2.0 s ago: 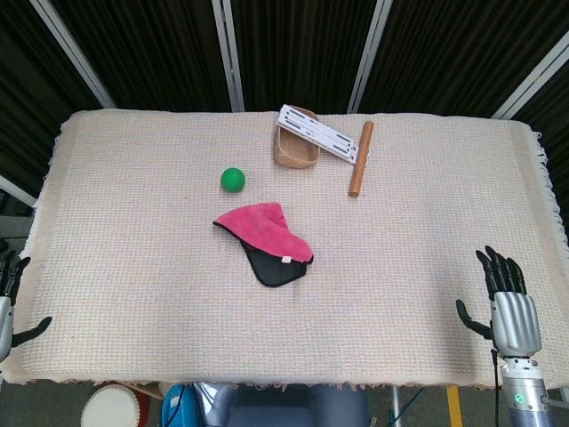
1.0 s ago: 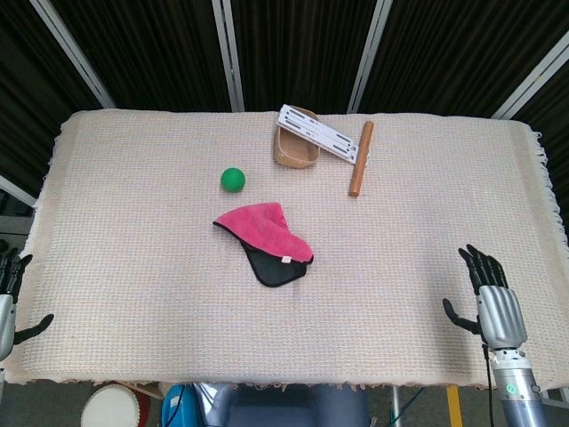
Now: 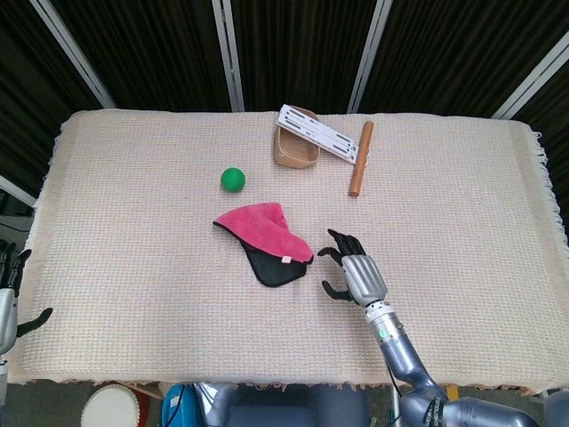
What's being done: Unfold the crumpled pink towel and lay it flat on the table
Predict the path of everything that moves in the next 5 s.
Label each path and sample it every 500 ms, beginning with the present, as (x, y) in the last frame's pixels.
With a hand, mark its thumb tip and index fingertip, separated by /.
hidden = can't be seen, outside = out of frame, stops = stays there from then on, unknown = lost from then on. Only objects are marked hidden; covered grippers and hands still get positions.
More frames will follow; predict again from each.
pink towel with black backing: (267, 242) (267, 242) (267, 243) (269, 243) (274, 242) (279, 239) (282, 238) (283, 237) (284, 237) (286, 238) (290, 238)
left robot hand: (52, 309)/(30, 250) (50, 307)/(28, 249) (52, 308)/(31, 250) (56, 308)/(36, 251) (67, 306)/(50, 251) (118, 281)/(108, 232) (186, 265)/(180, 216) (224, 262)/(219, 209) (254, 259)/(252, 205) (264, 261)/(264, 207) (257, 241)/(253, 193)
right robot hand: (324, 281)/(318, 254) (300, 275)/(296, 258) (299, 276)/(299, 265) (304, 270)/(304, 263) (320, 256)/(318, 248) (329, 234)/(327, 225) (326, 224)/(325, 216) (323, 222)/(321, 213) (323, 223)/(323, 214) (326, 224)/(325, 215) (329, 225)/(328, 216)

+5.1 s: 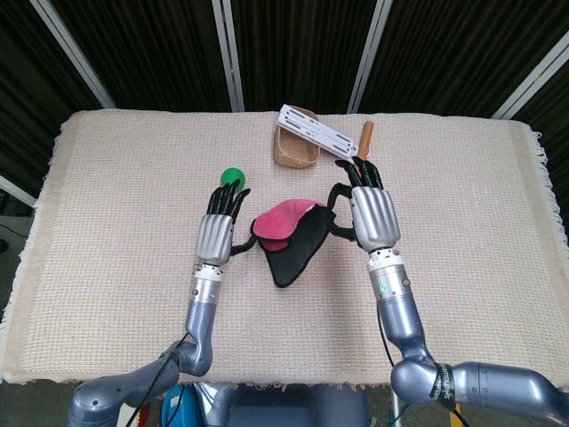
pink towel with black backing: (291, 238) (291, 238) (294, 236) (294, 219) (288, 189) (297, 179) (302, 211) (294, 244) (294, 261) (297, 270) (299, 278)
left robot hand: (255, 236)/(250, 189) (251, 230)/(251, 217) (248, 223)/(246, 219) (242, 188)/(239, 183) (240, 149)/(237, 142) (243, 151)/(241, 145) (244, 213)/(240, 208) (239, 277)/(235, 274) (238, 304)/(235, 301) (242, 317)/(238, 313) (249, 328)/(248, 319)
right robot hand: (330, 225)/(329, 216) (332, 224)/(332, 216) (339, 222)/(339, 213) (351, 211)/(351, 202) (357, 185)/(357, 176) (363, 180)/(364, 171) (375, 228)/(378, 221) (371, 279)/(374, 274) (372, 303)/(374, 298) (376, 315)/(379, 310) (378, 323)/(377, 308)

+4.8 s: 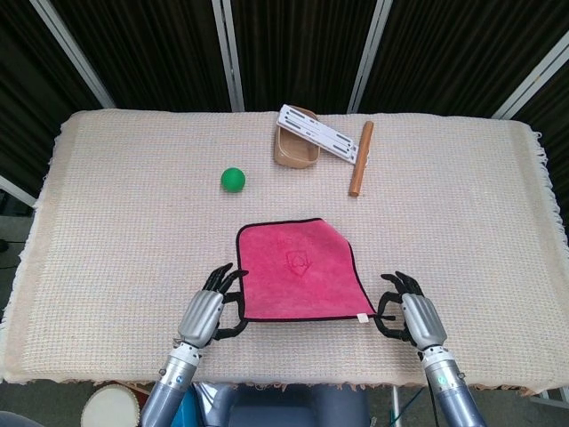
pink towel with black backing: (298, 273) (301, 285) stops
left robot hand: (246, 321)/(242, 318) (254, 339)/(256, 320) (239, 339)/(247, 300) (223, 295)/(238, 268) (269, 258)/(284, 232) (300, 256)/(314, 232) (308, 256)/(321, 233) (318, 256)/(332, 232) (321, 253)/(335, 229) (319, 251)/(332, 223) (296, 250)/(306, 211)
right robot hand: (377, 319)/(380, 314) (379, 327)/(374, 298) (387, 331)/(386, 283) (405, 322)/(405, 274) (411, 315)/(413, 267) (419, 307)/(422, 260) (418, 308)/(421, 262) (418, 307)/(422, 262) (417, 309)/(421, 262) (419, 308)/(423, 262) (425, 304)/(430, 257)

